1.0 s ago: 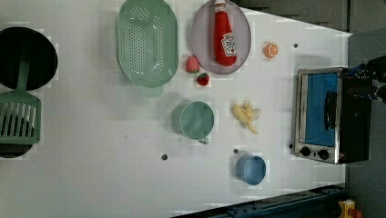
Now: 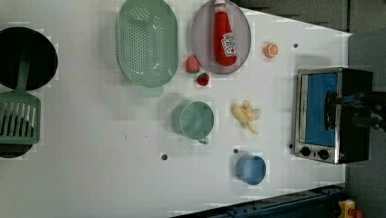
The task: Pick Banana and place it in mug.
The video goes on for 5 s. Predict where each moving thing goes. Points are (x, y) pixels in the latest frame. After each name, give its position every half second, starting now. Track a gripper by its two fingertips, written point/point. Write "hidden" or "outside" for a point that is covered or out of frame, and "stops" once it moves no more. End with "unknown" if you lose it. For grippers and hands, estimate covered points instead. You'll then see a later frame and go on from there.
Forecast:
peeled toy banana: (245, 115) (245, 115) (245, 115) (251, 115) (262, 116) (272, 117) (324, 110) (287, 117) (241, 125) (211, 125) (194, 121)
robot gripper: (335, 101)/(352, 121) (297, 105)/(308, 118) (259, 109)/(264, 115) (250, 111)/(253, 115) (260, 114)/(263, 117) (270, 116)/(273, 119) (325, 109)/(327, 113) (288, 115)/(290, 119) (241, 123)/(243, 127) (210, 124)/(212, 128) (194, 128)/(197, 131)

